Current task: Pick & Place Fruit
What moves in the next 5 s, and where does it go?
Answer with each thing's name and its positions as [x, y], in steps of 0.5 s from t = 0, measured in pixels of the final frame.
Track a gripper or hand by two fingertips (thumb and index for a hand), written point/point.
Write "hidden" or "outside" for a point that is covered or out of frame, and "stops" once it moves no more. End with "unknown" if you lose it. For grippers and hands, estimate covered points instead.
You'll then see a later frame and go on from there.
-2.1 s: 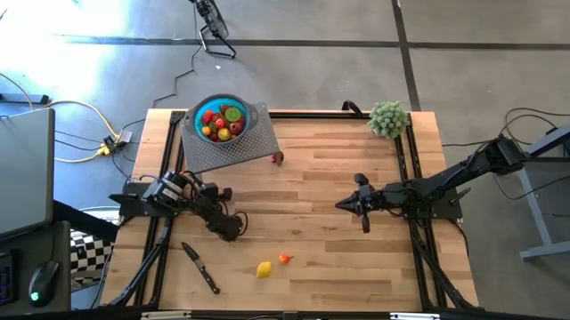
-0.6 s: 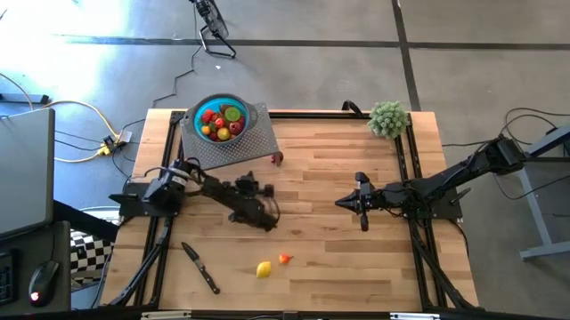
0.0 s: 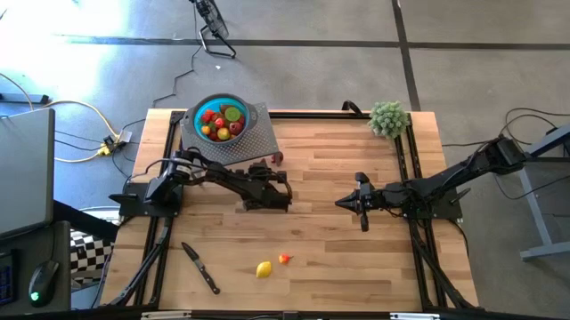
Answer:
robot's left gripper: [263, 160]/[263, 160] [272, 157]/[272, 157] [274, 156]/[274, 156] [259, 164]/[259, 164] [255, 195]/[255, 195] [260, 216]/[260, 216] [276, 209]/[276, 209] [290, 196]/[290, 197] [330, 213]/[330, 213] [331, 218]/[331, 218] [333, 225]/[333, 225]

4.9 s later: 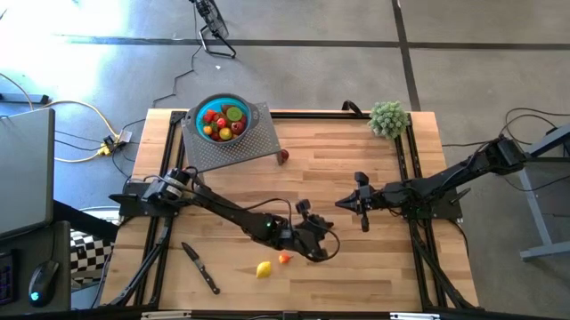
robot's left gripper: [333, 222]/[333, 222] [330, 227]/[330, 227] [328, 234]/[328, 234] [303, 225]/[303, 225] [266, 219]/[266, 219] [234, 217]/[234, 217] [220, 213]/[220, 213] stops
robot's right gripper: [335, 204]/[335, 204] [335, 205]/[335, 205] [335, 205]/[335, 205] [335, 204]/[335, 203] [334, 192]/[334, 192] [326, 179]/[326, 179] [294, 177]/[294, 177] [285, 160]/[286, 160] [279, 156]/[279, 156] [282, 160]/[282, 160] [278, 155]/[279, 155]

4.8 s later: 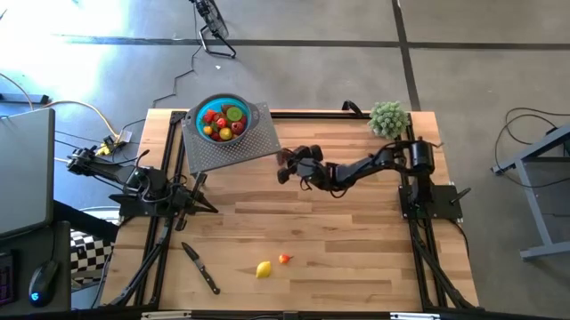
robot's right gripper: [284, 153]/[284, 153] [272, 164]/[272, 164] [277, 161]/[277, 161] [286, 153]/[286, 153] [288, 152]/[288, 152] [288, 153]/[288, 153] [281, 146]/[281, 146] [286, 151]/[286, 151] [285, 157]/[282, 148] [277, 157]/[276, 138] [282, 162]/[280, 144]

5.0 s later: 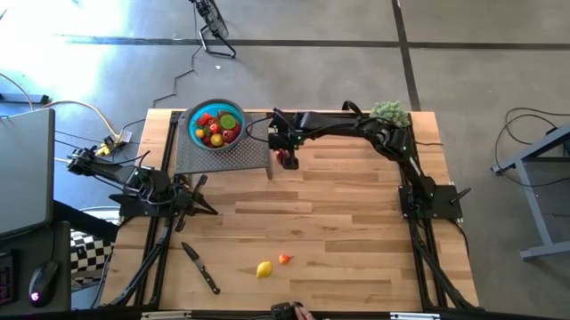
human hand: [309, 316]/[296, 307] [323, 313]/[291, 307] [319, 306]/[285, 303] [318, 305]/[285, 303] [318, 305]/[284, 303] [319, 305]/[286, 301] [321, 304]/[288, 299] [322, 304]/[289, 298] outside outside outside
robot's right gripper: [282, 162]/[280, 144] [284, 163]/[279, 145] [287, 163]/[277, 146] [284, 161]/[275, 143] [284, 161]/[275, 143] [283, 160]/[275, 142] [288, 163]/[278, 146] [289, 154]/[281, 138] [281, 158]/[278, 151] [275, 157]/[275, 157] [281, 152]/[281, 152]

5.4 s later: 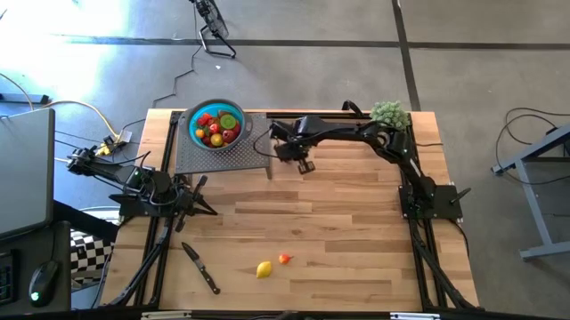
robot's right gripper: [295, 156]/[295, 156] [300, 156]/[300, 156] [281, 156]/[281, 156] [276, 164]/[276, 164] [273, 171]/[273, 171] [273, 164]/[273, 164] [289, 159]/[289, 159] [298, 152]/[298, 152] [302, 155]/[302, 155] [285, 152]/[285, 152] [287, 152]/[287, 152]

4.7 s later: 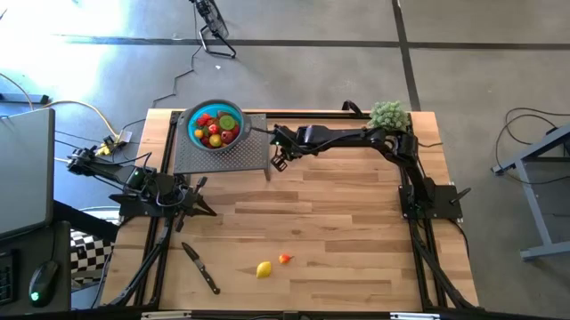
dark red fruit: [283, 154] [283, 154] [291, 152] [300, 153] [312, 154] [319, 153] stops
robot's right gripper: [287, 151]/[287, 151] [285, 154]/[285, 154] [304, 148]/[304, 148] [319, 143]/[319, 143] [309, 146]/[309, 146] [324, 136]/[324, 136] [325, 138]/[325, 138] [320, 149]/[320, 148] [317, 151]/[317, 139] [312, 152]/[314, 137] [316, 158]/[318, 144]

